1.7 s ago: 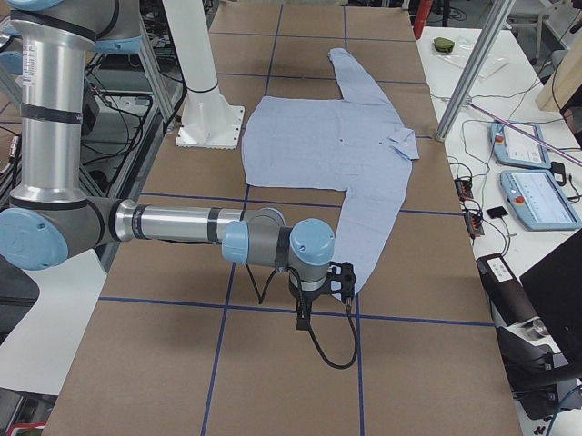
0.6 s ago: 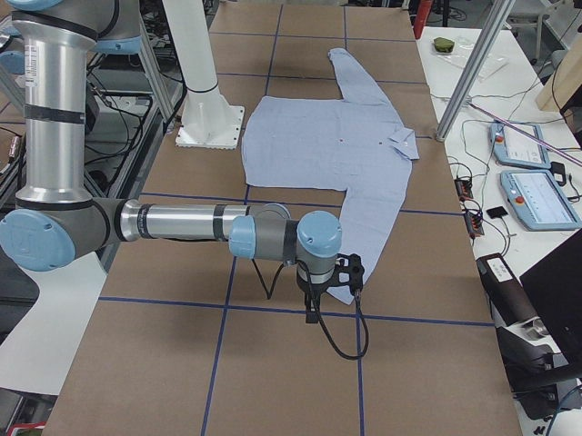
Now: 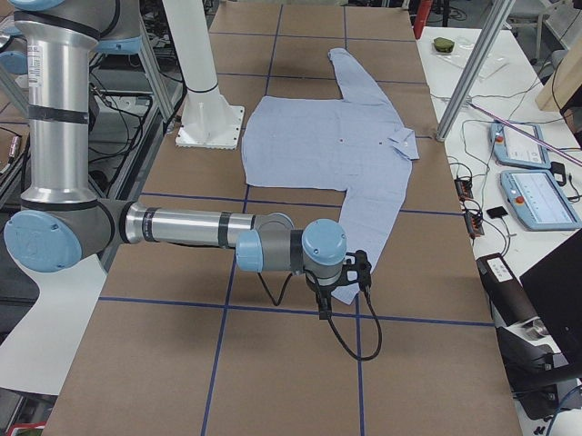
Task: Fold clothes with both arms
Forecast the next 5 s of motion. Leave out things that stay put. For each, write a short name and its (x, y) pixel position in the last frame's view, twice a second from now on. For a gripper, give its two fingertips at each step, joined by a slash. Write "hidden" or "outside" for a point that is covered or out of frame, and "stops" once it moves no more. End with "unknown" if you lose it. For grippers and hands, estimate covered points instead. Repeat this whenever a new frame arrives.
robot's right gripper: (320, 278)/(323, 311) (323, 281)/(324, 312) (323, 274)/(324, 302) (331, 275)/(332, 303) (331, 273)/(331, 300) (330, 277)/(329, 299) (331, 279)/(330, 296) (329, 279)/(328, 295) stops

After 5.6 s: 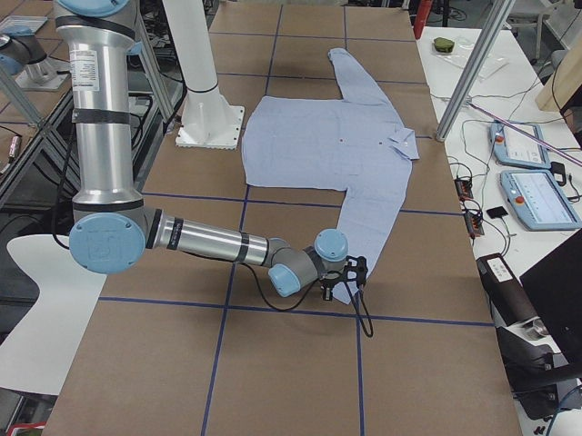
light blue shirt: (338, 154) (338, 154) (338, 151) (337, 147) (336, 143) (335, 142) stops
robot's right gripper: (328, 284)/(328, 291) (330, 286)/(330, 286) (342, 255)/(342, 255) (358, 192)/(358, 193) (366, 125)/(366, 125) (374, 101)/(374, 101) (373, 95)/(373, 95) (362, 95)/(362, 95) (353, 94)/(353, 94) (354, 97)/(354, 97) (350, 85)/(355, 95)

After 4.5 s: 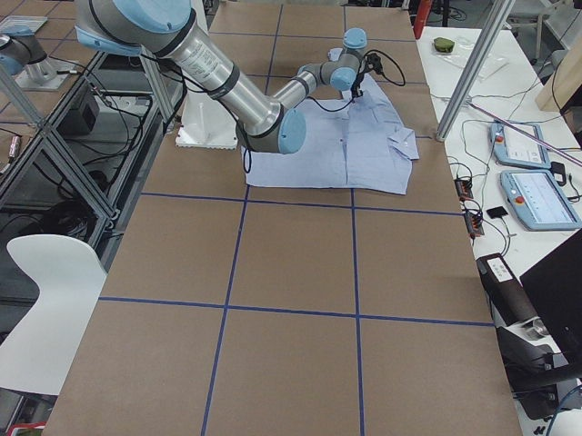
robot's left gripper: outside outside outside/(343, 1) (345, 11)/(345, 17) (336, 34)/(341, 38) (332, 46)/(337, 50) (332, 49)/(336, 52) (333, 51)/(335, 52) (334, 50)/(334, 50) (339, 48)/(339, 48) (359, 47)/(359, 47)
robot's right gripper: (354, 97)/(354, 97) (351, 86)/(355, 95) (347, 82)/(354, 97) (346, 96)/(352, 111) (343, 119)/(351, 134) (342, 128)/(351, 145) (342, 129)/(351, 145) (341, 129)/(351, 146) (341, 129)/(350, 146) (338, 137)/(346, 154) (328, 162)/(335, 180)

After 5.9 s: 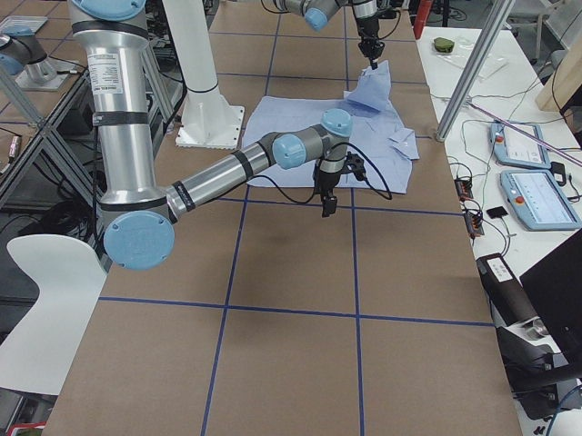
robot's left gripper: (373, 70)/(373, 70) (368, 81)/(368, 81) (361, 103)/(361, 103) (345, 130)/(346, 130) (334, 142)/(338, 143) (326, 135)/(334, 140) (321, 113)/(327, 118) (317, 93)/(321, 99) (314, 87)/(319, 93) stops
robot's right gripper: (317, 195)/(325, 216) (316, 196)/(324, 217) (316, 196)/(324, 217) (316, 196)/(324, 217) (318, 194)/(325, 215) (321, 185)/(328, 207) (319, 169)/(321, 190) (293, 163)/(291, 183) (265, 171)/(261, 190) (254, 172)/(251, 190) (251, 175)/(249, 189)

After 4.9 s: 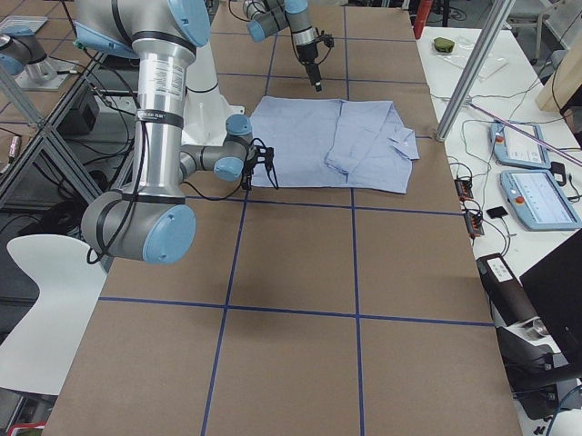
robot's left gripper: (314, 86)/(318, 92) (314, 86)/(318, 92) (314, 86)/(318, 92) (314, 86)/(319, 92) (314, 86)/(319, 92) (314, 86)/(319, 92) (315, 86)/(319, 91) (314, 86)/(319, 91) (309, 81)/(314, 86) (299, 76)/(303, 83) (283, 84)/(285, 93)
robot's right gripper: (251, 174)/(249, 189) (251, 174)/(249, 187) (251, 176)/(249, 189) (252, 178)/(250, 190) (253, 177)/(251, 189) (254, 178)/(253, 186) (254, 178)/(253, 185) (254, 182)/(254, 182) (257, 177)/(257, 178) (262, 171)/(262, 171) (263, 166)/(263, 166)

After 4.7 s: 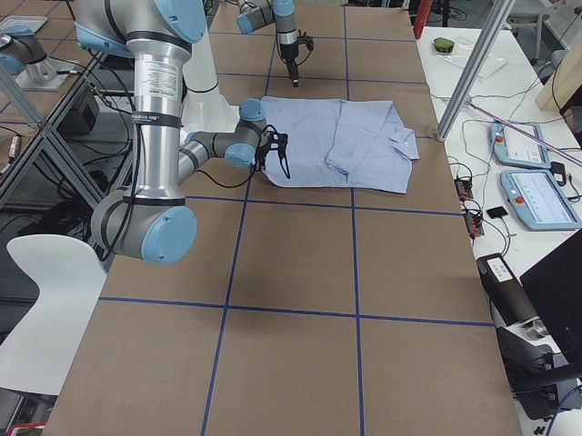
robot's left gripper: (291, 80)/(294, 88) (279, 85)/(280, 94) (275, 89)/(275, 99) (274, 91)/(275, 101) (271, 93)/(271, 102) (269, 93)/(268, 102) stops

